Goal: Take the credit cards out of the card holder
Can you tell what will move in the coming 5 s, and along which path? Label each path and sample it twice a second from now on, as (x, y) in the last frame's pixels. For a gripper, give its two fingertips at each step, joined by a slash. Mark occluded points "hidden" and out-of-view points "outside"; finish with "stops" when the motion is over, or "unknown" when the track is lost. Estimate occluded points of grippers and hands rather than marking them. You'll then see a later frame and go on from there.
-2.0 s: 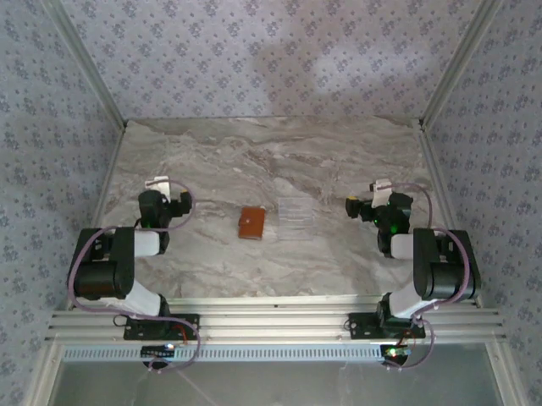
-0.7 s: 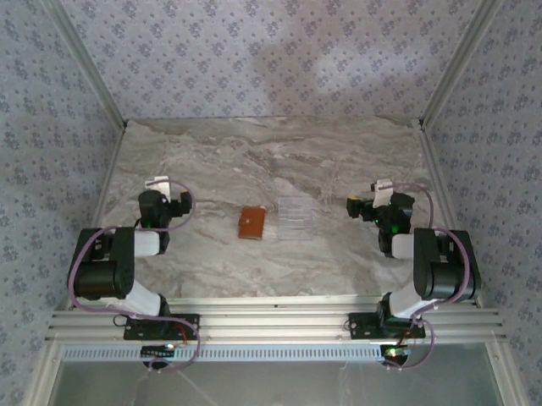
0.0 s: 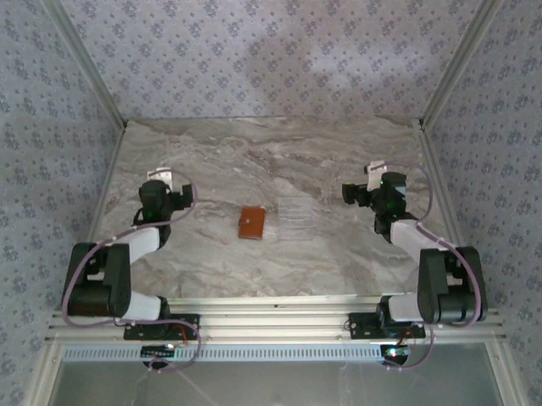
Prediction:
brown leather card holder: (252, 222) (252, 222) (252, 222) (252, 222) (252, 222) (252, 222) (252, 222) (255, 229) (261, 241) (266, 250) (266, 250)
clear acrylic card stand: (296, 218) (296, 218) (296, 216) (296, 210) (297, 205) stops
robot's left gripper: (154, 188)/(184, 185) (186, 182)/(216, 179) (211, 213)/(239, 210) (211, 214)/(240, 210) (213, 217)/(240, 213) (223, 216)/(247, 213) (234, 218)/(254, 216) (241, 223)/(252, 223) (245, 239)/(253, 238) (248, 247)/(258, 246) (244, 248)/(258, 247)
robot's right gripper: (348, 184)/(376, 180) (332, 193)/(355, 191) (316, 219)/(327, 219) (309, 212)/(317, 212) (311, 212)/(314, 212) (311, 196)/(313, 196) (309, 198)/(318, 198) (311, 186)/(323, 187) (296, 220)/(309, 221) (278, 245)/(292, 246) (278, 244)/(292, 244)

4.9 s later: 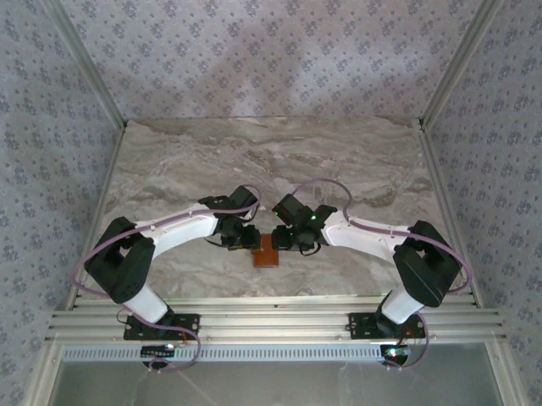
robot's left gripper: (245, 247)/(256, 246) (248, 244)/(268, 243) (248, 248)/(259, 248) (243, 248)/(248, 248) (245, 251)/(245, 251) stops
robot's right gripper: (278, 244)/(291, 244) (288, 239)/(302, 240) (291, 240)/(305, 241) (291, 238)/(305, 239) (270, 242)/(289, 241) (253, 245)/(281, 242) (252, 248)/(281, 245) (255, 249)/(283, 246) (259, 244)/(286, 240) (279, 239)/(293, 238) (292, 243)/(292, 243)

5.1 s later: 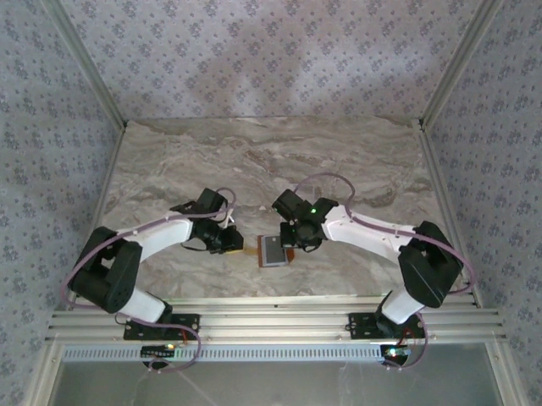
robot's left gripper: (238, 249)/(242, 248) (252, 240)/(256, 240) (265, 251)/(267, 251) (266, 252)/(268, 252) (267, 253)/(269, 252) (264, 253)/(267, 253) stops
robot's right gripper: (292, 242)/(292, 242) (292, 243)/(292, 243) (289, 245)/(289, 245) (292, 246)/(301, 247) (304, 251)/(321, 252) (303, 246)/(323, 247) (287, 234)/(295, 236) (283, 238)/(290, 240) (280, 245)/(285, 247) (278, 248)/(281, 249) (279, 248)/(280, 248)

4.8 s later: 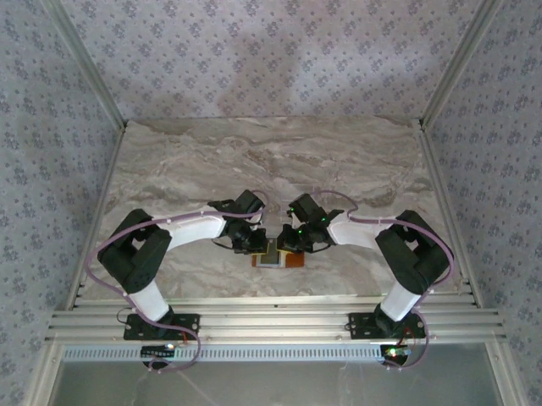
black credit card: (270, 251) (274, 250) (277, 250) (274, 250) (278, 250) (279, 250) (288, 247) (294, 241) (296, 229) (299, 217) (298, 210)
robot's left gripper: (262, 252)/(265, 252) (261, 252)/(264, 252) (262, 253)/(263, 253) (262, 253)/(264, 253) (263, 253)/(264, 252) (263, 252)/(264, 252) (263, 253)/(264, 252) (261, 253)/(264, 253) (257, 253)/(261, 253) (252, 252)/(256, 252) (245, 246)/(249, 246)
robot's right gripper: (278, 248)/(280, 249) (284, 248)/(284, 248) (284, 248)/(287, 249) (279, 248)/(282, 249) (286, 247)/(286, 247) (285, 245)/(286, 246) (288, 245)/(288, 246) (298, 243)/(298, 243) (300, 234)/(300, 234) (300, 214)/(300, 214) (302, 200)/(302, 200)

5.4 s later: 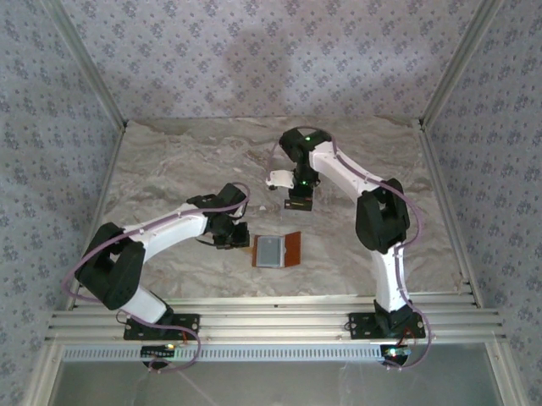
robot's left gripper: (242, 246)/(246, 245) (241, 246)/(245, 246) (241, 246)/(246, 245) (241, 246)/(246, 245) (241, 246)/(246, 245) (241, 246)/(246, 245) (241, 246)/(246, 245) (241, 245)/(246, 245) (251, 233)/(254, 233) (259, 237)/(261, 237) (259, 248)/(260, 248)
robot's right gripper: (297, 201)/(297, 201) (294, 209)/(294, 209) (297, 204)/(297, 198) (298, 218)/(299, 203) (298, 209)/(300, 197) (298, 198)/(299, 189) (298, 204)/(299, 195) (296, 201)/(298, 192) (277, 199)/(285, 193) (279, 237)/(284, 238) (274, 243)/(280, 245)

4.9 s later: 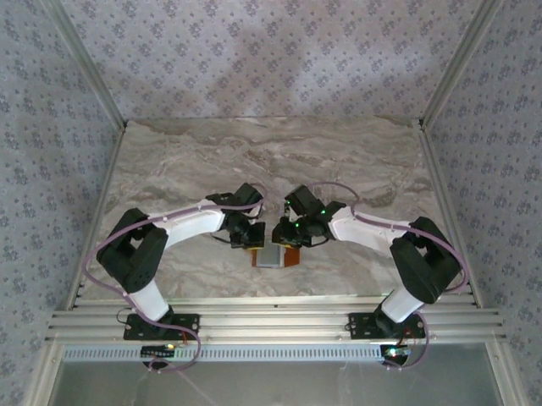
robot's left gripper: (260, 246)/(261, 246) (254, 252)/(254, 252) (249, 246)/(250, 246) (247, 251)/(248, 250) (247, 251)/(248, 250) (247, 251)/(248, 250) (247, 251)/(248, 251) (255, 242)/(256, 242) (260, 246)/(261, 246) stops
robot's right gripper: (274, 242)/(280, 243) (266, 244)/(272, 245) (261, 244)/(268, 246) (255, 246)/(262, 247) (258, 249)/(265, 251) (271, 251)/(283, 252) (290, 250)/(305, 249) (295, 251)/(305, 250) (291, 242)/(303, 242) (274, 243)/(283, 245) (269, 245)/(277, 247)

